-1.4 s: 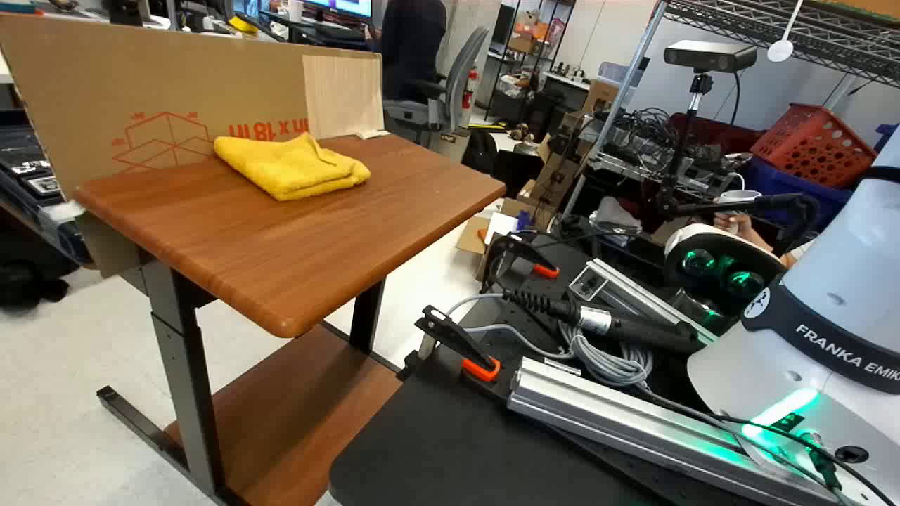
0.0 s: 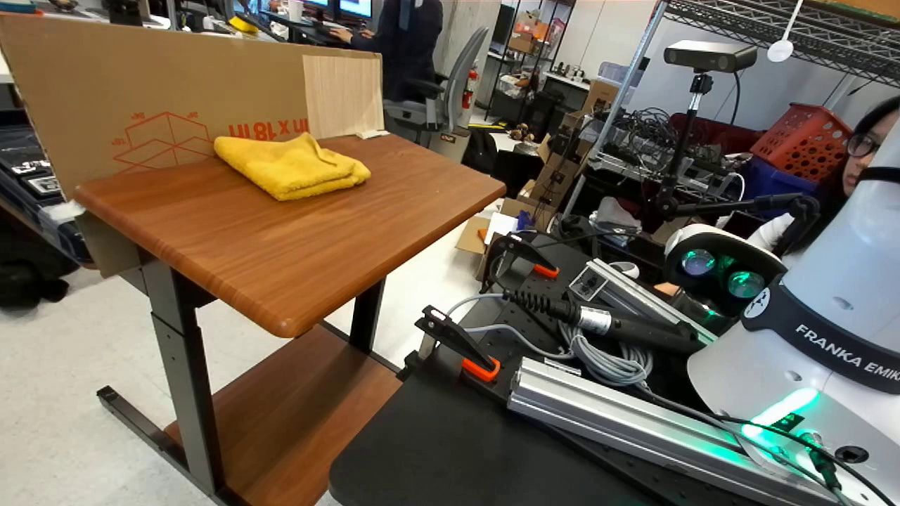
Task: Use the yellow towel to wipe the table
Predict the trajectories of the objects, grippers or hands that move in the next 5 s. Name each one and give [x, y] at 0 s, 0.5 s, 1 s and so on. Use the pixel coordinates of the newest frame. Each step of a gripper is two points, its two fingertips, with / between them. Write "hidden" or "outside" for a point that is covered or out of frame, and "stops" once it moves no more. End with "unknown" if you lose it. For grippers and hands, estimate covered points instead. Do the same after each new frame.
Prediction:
yellow towel: [291, 166] [291, 166] [291, 166] [294, 166] [301, 165] [295, 172] [275, 207] [319, 209] [417, 185] [452, 176] [427, 165]
gripper: [403, 30]/[338, 21] [387, 69]/[327, 62] [374, 80]/[312, 73] [321, 145]/[259, 141] [327, 172]/[272, 166] [321, 186]/[263, 187] [281, 221]/[207, 241] [357, 210]/[300, 233] [445, 184]/[401, 194] [474, 185]/[433, 187] [453, 173]/[420, 167]

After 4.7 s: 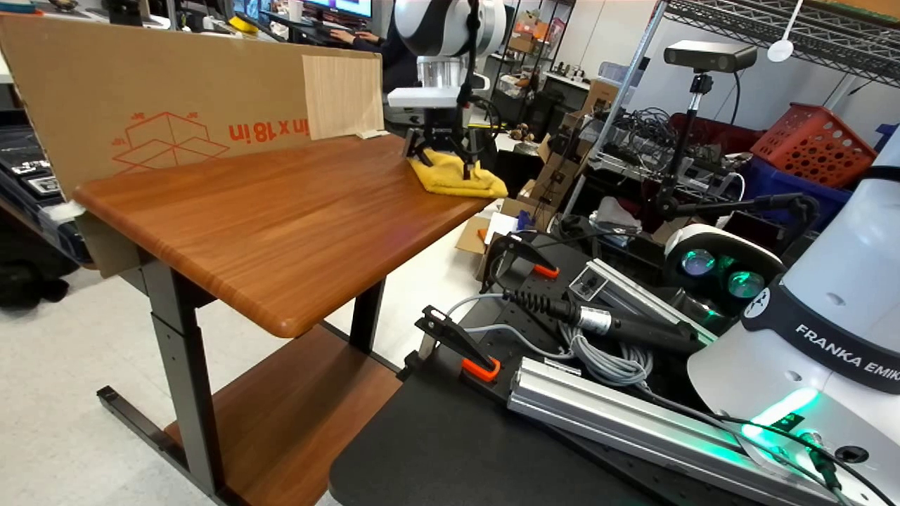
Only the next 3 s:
yellow towel: [454, 173] [403, 159] [352, 145] [237, 163] [257, 185] [319, 183] [385, 178]
gripper: [466, 182]/[428, 179] [438, 165]/[409, 157] [361, 154]/[325, 140] [262, 181]/[202, 165] [275, 201]/[205, 196] [391, 195]/[340, 196] [422, 152]/[372, 147]

